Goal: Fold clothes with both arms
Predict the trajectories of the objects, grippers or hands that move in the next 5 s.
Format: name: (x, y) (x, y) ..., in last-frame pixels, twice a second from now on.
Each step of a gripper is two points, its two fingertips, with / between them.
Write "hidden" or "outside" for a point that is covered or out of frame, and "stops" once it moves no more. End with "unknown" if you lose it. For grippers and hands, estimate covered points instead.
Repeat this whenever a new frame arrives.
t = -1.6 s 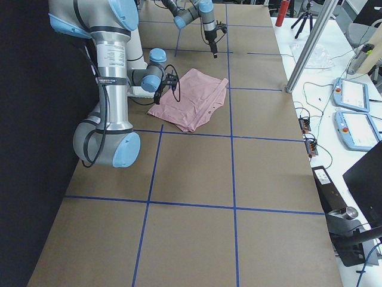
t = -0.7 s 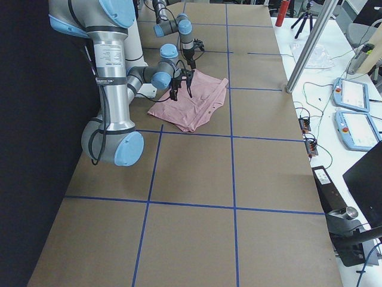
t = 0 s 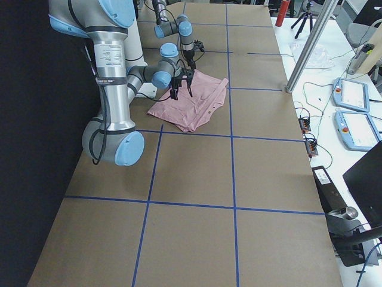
pink shirt: (190, 100) (192, 98) (194, 97) (197, 95) (207, 89) (217, 84) (219, 84) (221, 84) stops
robot's left gripper: (189, 67)/(192, 73) (189, 69)/(192, 73) (191, 71)/(191, 71) (205, 65)/(205, 65) (226, 65)/(226, 65) (246, 64)/(246, 64) (253, 65)/(254, 66) (244, 63)/(248, 68) (226, 55)/(231, 58) (198, 57)/(204, 61) (184, 62)/(191, 68)
robot's right gripper: (180, 88)/(176, 100) (180, 88)/(176, 100) (180, 88)/(177, 100) (181, 88)/(177, 100) (182, 88)/(178, 100) (182, 88)/(179, 100) (183, 88)/(179, 100) (187, 87)/(183, 99) stops

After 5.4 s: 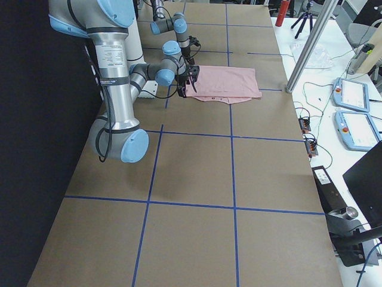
robot's left gripper: (184, 64)/(191, 70) (184, 64)/(191, 70) (184, 65)/(190, 70) (185, 66)/(190, 70) (186, 67)/(189, 70) (187, 68)/(187, 69) (186, 66)/(186, 66) stops

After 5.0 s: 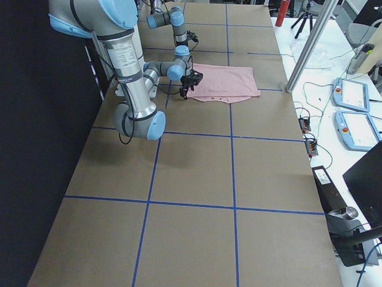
pink shirt: (221, 83) (221, 84) (220, 84) (219, 84) (215, 85) (212, 85) (208, 85) (207, 86) (210, 87) (212, 87) (214, 88)
robot's left gripper: (185, 65)/(186, 65) (185, 65)/(186, 65) (186, 65)/(186, 65) (186, 66)/(186, 66) (184, 65)/(184, 65) (179, 65)/(179, 65) (170, 63)/(170, 63) (173, 63)/(173, 63) (179, 61)/(179, 61) (187, 62)/(187, 62) (192, 62)/(192, 62)
robot's right gripper: (192, 91)/(186, 99) (191, 93)/(187, 100) (189, 96)/(189, 97) (189, 95)/(189, 96) (189, 92)/(189, 93) (180, 87)/(180, 87) (175, 84)/(175, 85) (178, 85)/(177, 86) (185, 89)/(185, 90) (193, 90)/(192, 90) (200, 90)/(199, 91)

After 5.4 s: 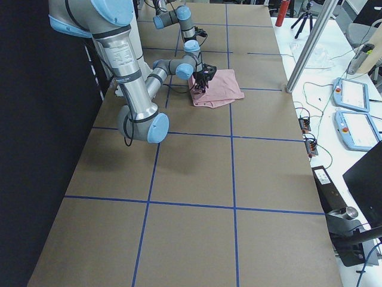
pink shirt: (216, 88) (223, 88) (229, 89) stops
robot's left gripper: (202, 64)/(202, 64) (224, 65)/(224, 65) (234, 62)/(238, 63) (234, 57)/(241, 59) (234, 38)/(238, 42) (235, 13)/(235, 19) outside/(228, 3) outside/(219, 5) outside/(217, 4) outside outside
robot's right gripper: (212, 91)/(211, 91) (238, 90)/(238, 90) (254, 84)/(251, 90) (261, 81)/(256, 92) (256, 98)/(256, 108) (234, 131)/(238, 145) (213, 165)/(217, 185) (209, 174)/(211, 195) (204, 182)/(205, 204) stops

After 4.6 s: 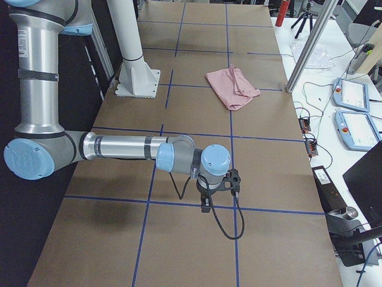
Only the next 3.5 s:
robot's right gripper: (203, 185)/(204, 207) (204, 184)/(205, 205) (204, 184)/(205, 206) (205, 186)/(204, 208) (209, 187)/(208, 209) (219, 193)/(221, 215) stops

